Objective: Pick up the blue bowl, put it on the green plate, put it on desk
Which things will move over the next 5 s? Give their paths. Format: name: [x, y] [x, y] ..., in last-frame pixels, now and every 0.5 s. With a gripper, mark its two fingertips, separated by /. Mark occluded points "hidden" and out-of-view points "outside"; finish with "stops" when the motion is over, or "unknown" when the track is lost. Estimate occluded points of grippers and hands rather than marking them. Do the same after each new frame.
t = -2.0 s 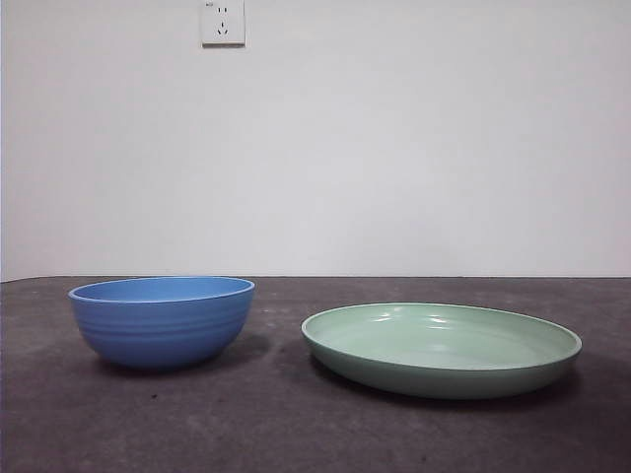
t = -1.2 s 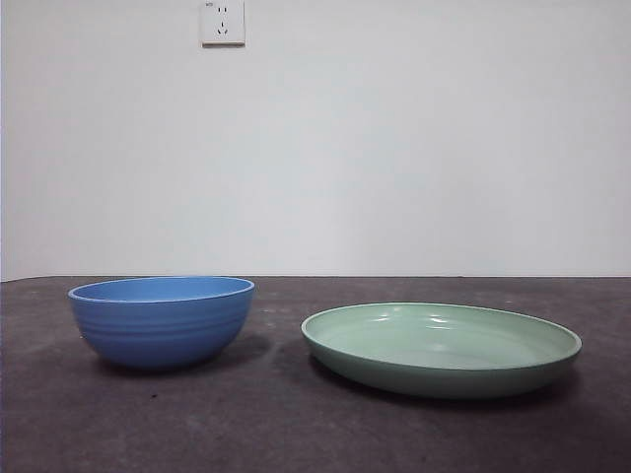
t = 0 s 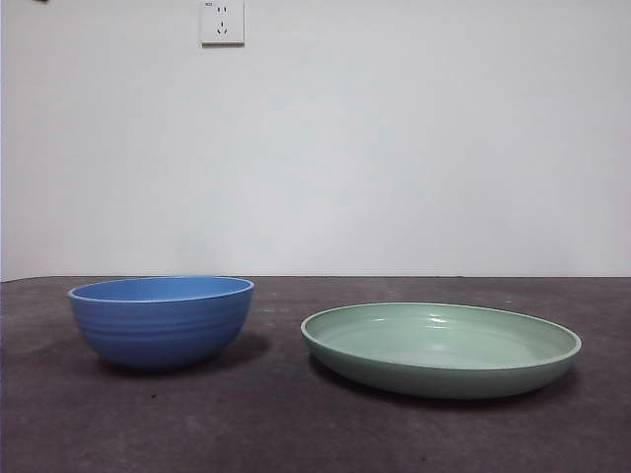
blue bowl: [161, 322] [161, 322] [161, 322] [161, 322] [161, 322] [161, 322] [157, 321] [141, 316] [225, 213] [419, 288] [428, 310]
left gripper: outside [42, 38]/[36, 45] [31, 56]/[6, 83] [74, 69]/[0, 134] [102, 193]/[7, 247] [129, 290]/[48, 323] [98, 308]/[67, 323] [76, 316]/[64, 319] [166, 196]/[155, 199] [350, 269]/[339, 271] [357, 287]/[347, 289]

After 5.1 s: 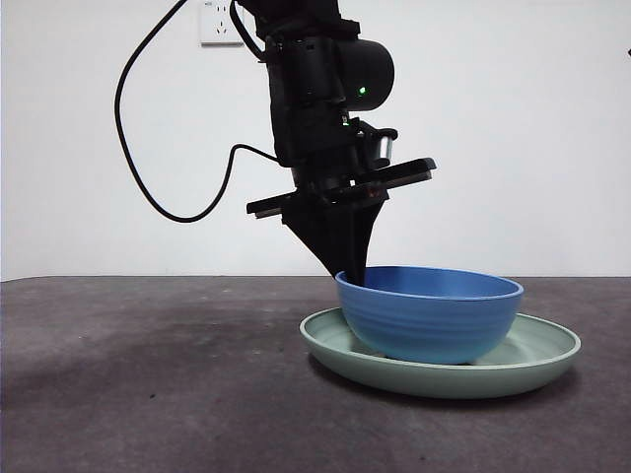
blue bowl: [430, 314] [431, 318] [431, 318] [431, 318] [431, 318] [431, 318] [431, 318] [431, 318] [429, 318] [397, 301] [312, 288]
green plate: [441, 350] [441, 350] [441, 350] [441, 350] [441, 350] [441, 350] [441, 350] [441, 350] [439, 350] [407, 334] [320, 321]
left gripper: [358, 291]/[348, 293] [387, 249]/[332, 260] [399, 171]/[314, 192] outside outside outside outside outside outside outside outside
right gripper: outside outside outside outside outside [586, 19]/[629, 59] [553, 238]/[629, 265] [533, 321]/[612, 340] [536, 338]/[573, 346] [506, 326]/[521, 324] [423, 302]/[437, 300]

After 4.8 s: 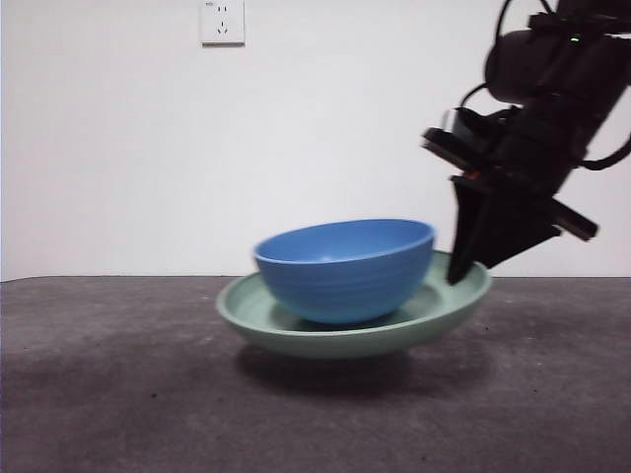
blue bowl: [344, 271] [258, 315] [261, 319] stops
green plate: [354, 304] [263, 351] stops
right gripper: [452, 283]/[466, 281] [375, 334]/[390, 332] [388, 264]/[457, 281] [416, 116]/[515, 138] outside outside outside outside outside outside outside

